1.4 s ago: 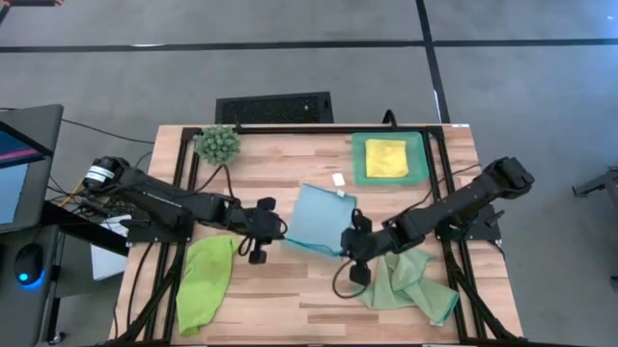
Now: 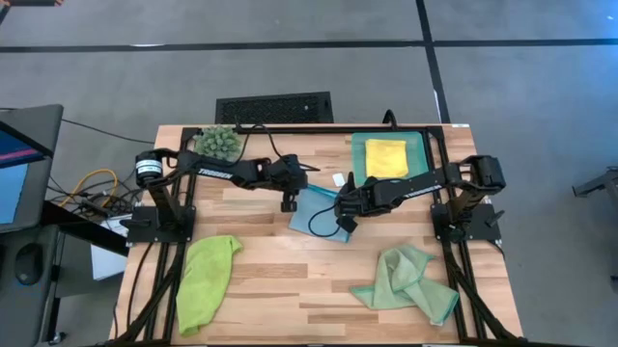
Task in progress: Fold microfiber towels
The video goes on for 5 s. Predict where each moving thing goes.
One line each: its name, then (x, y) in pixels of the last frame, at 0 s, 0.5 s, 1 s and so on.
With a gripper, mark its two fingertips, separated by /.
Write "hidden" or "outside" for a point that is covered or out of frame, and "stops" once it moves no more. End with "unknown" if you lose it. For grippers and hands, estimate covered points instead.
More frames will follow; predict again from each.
light blue microfiber towel: (323, 213) (323, 213) (323, 213) (324, 213) (323, 216) (314, 223) (313, 223) (313, 222) (312, 219) stops
robot's left gripper: (304, 185)/(304, 186) (301, 180)/(301, 187) (299, 207)/(298, 212) (306, 204)/(306, 204) (296, 215)/(296, 215) (293, 232)/(293, 232) (286, 211)/(286, 211) (284, 211)/(284, 211) (287, 206)/(287, 206) (290, 194)/(290, 194) (306, 214)/(306, 214)
robot's right gripper: (353, 203)/(353, 203) (352, 205)/(354, 201) (352, 201)/(357, 196) (337, 232)/(337, 232) (340, 237)/(340, 237) (341, 220)/(341, 220) (322, 206)/(322, 206) (320, 195)/(320, 195) (322, 195)/(322, 195) (328, 184)/(328, 184) (340, 220)/(340, 220)

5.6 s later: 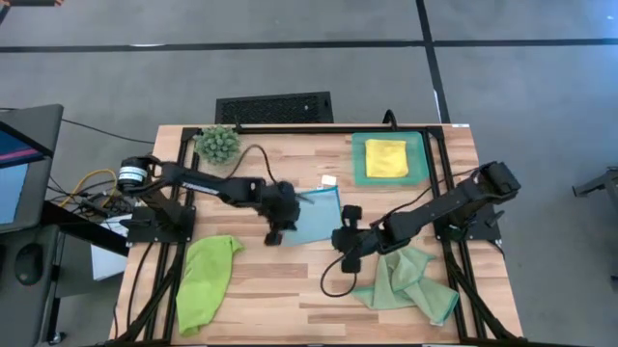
light blue microfiber towel: (312, 216) (312, 216) (312, 216) (312, 216) (313, 217) (314, 218) (326, 227) (360, 192) (372, 170) (378, 153) (382, 138)
robot's left gripper: (298, 228)/(298, 228) (291, 237)/(286, 247) (290, 238)/(286, 249) (289, 239)/(286, 247) (287, 238)/(286, 242) (289, 239)/(289, 239) (303, 234)/(303, 234) (339, 194)/(339, 194) (381, 127)/(381, 127) (364, 144)/(364, 144) (369, 128)/(369, 128)
robot's right gripper: (333, 238)/(333, 237) (333, 248)/(332, 238) (339, 245)/(336, 231) (340, 241)/(338, 227) (342, 238)/(341, 233) (344, 235)/(344, 234) (349, 226)/(349, 225) (380, 183)/(380, 183) (425, 117)/(425, 117) (416, 133)/(416, 133) (414, 114)/(414, 114)

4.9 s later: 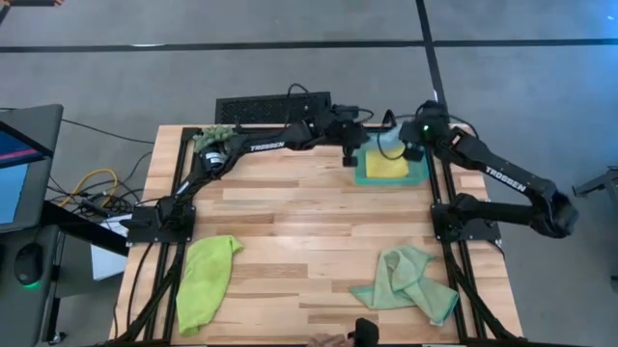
light blue microfiber towel: (382, 140) (381, 130) (379, 124) (378, 126) (380, 135) (381, 145) (382, 153) (383, 160) (383, 163) stops
robot's left gripper: (369, 137)/(369, 137) (369, 102)/(369, 102) (361, 100)/(361, 100) (359, 119)/(359, 119) (364, 142)/(364, 142) (359, 168)/(359, 168) (358, 173)/(358, 173) (360, 174)/(360, 174) (363, 168)/(361, 175) (346, 155)/(344, 164) (310, 162)/(310, 163)
robot's right gripper: (412, 124)/(412, 124) (419, 97)/(419, 97) (417, 95)/(417, 95) (415, 114)/(415, 114) (420, 133)/(420, 133) (415, 157)/(415, 157) (413, 168)/(413, 168) (414, 175)/(414, 174) (416, 177)/(416, 169) (406, 162)/(412, 151) (396, 165)/(398, 162)

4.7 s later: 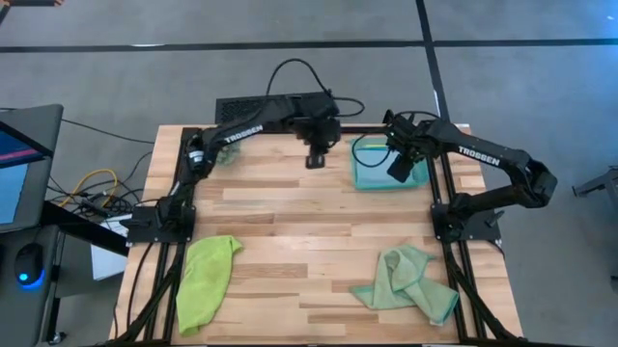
lime green microfiber towel: (205, 281) (205, 281) (205, 281) (205, 281) (205, 281) (224, 274) (311, 244) (301, 254) stops
robot's left gripper: (330, 146)/(330, 152) (292, 181)/(292, 181) (257, 230)/(257, 230) (239, 244)/(239, 252) (236, 240)/(237, 252) (269, 238)/(269, 238) (288, 234)/(288, 234) (273, 243)/(273, 243) stops
robot's right gripper: (402, 162)/(407, 153) (388, 173)/(389, 173) (344, 206)/(345, 205) (328, 239)/(328, 238) (327, 263)/(327, 262) (327, 262)/(327, 260) (340, 249)/(341, 247) (332, 257)/(334, 252) (307, 283)/(312, 269) (306, 299)/(306, 285) (309, 286)/(310, 276)

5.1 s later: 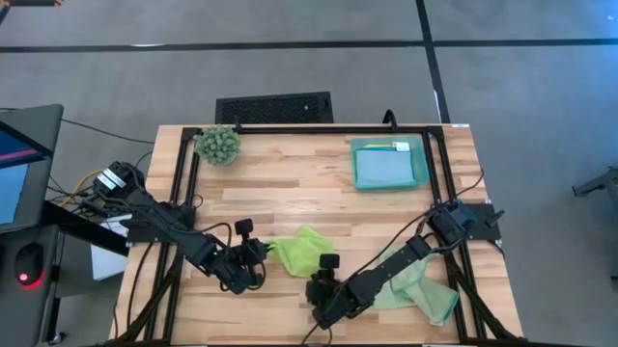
lime green microfiber towel: (301, 254) (297, 260) (293, 267) (293, 268) (295, 265) stops
robot's left gripper: (273, 246)/(273, 246) (272, 250)/(272, 250) (269, 262)/(269, 262) (258, 260)/(258, 260) (258, 233)/(258, 233) (269, 257)/(269, 257) (275, 277)/(272, 288) (271, 273)/(265, 283) (269, 273)/(263, 282) (268, 271)/(262, 279) (268, 272)/(265, 276)
robot's right gripper: (312, 284)/(312, 275) (319, 282)/(319, 281) (317, 263)/(317, 263) (343, 223)/(343, 223) (349, 241)/(349, 241) (340, 259)/(340, 259) (335, 269)/(335, 269) stops

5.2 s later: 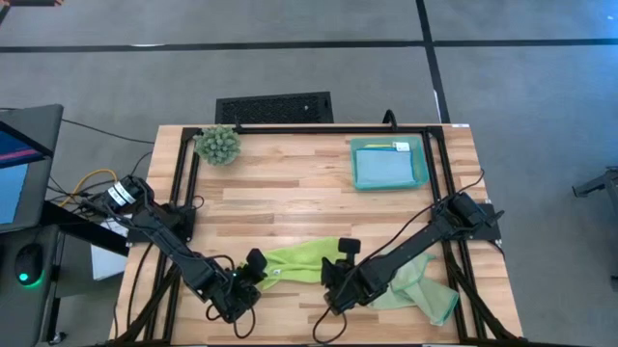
lime green microfiber towel: (297, 262) (296, 248) (281, 214) (261, 179) (293, 253) (292, 268) (295, 270) (291, 266) (293, 262) (295, 259) (297, 255)
robot's left gripper: (267, 275)/(266, 276) (259, 252)/(259, 252) (238, 195)/(238, 195) (225, 175)/(225, 175) (246, 256)/(246, 256) (256, 273)/(256, 273) (254, 291)/(254, 291) (257, 241)/(257, 241) (259, 237)/(260, 239) (256, 222)/(259, 229) (264, 249)/(264, 250)
robot's right gripper: (334, 267)/(334, 267) (341, 244)/(341, 244) (331, 191)/(331, 191) (310, 171)/(310, 171) (327, 277)/(327, 277) (325, 275)/(325, 275) (337, 288)/(337, 288) (332, 261)/(332, 260) (332, 255)/(333, 250) (333, 255)/(337, 240) (332, 263)/(332, 262)

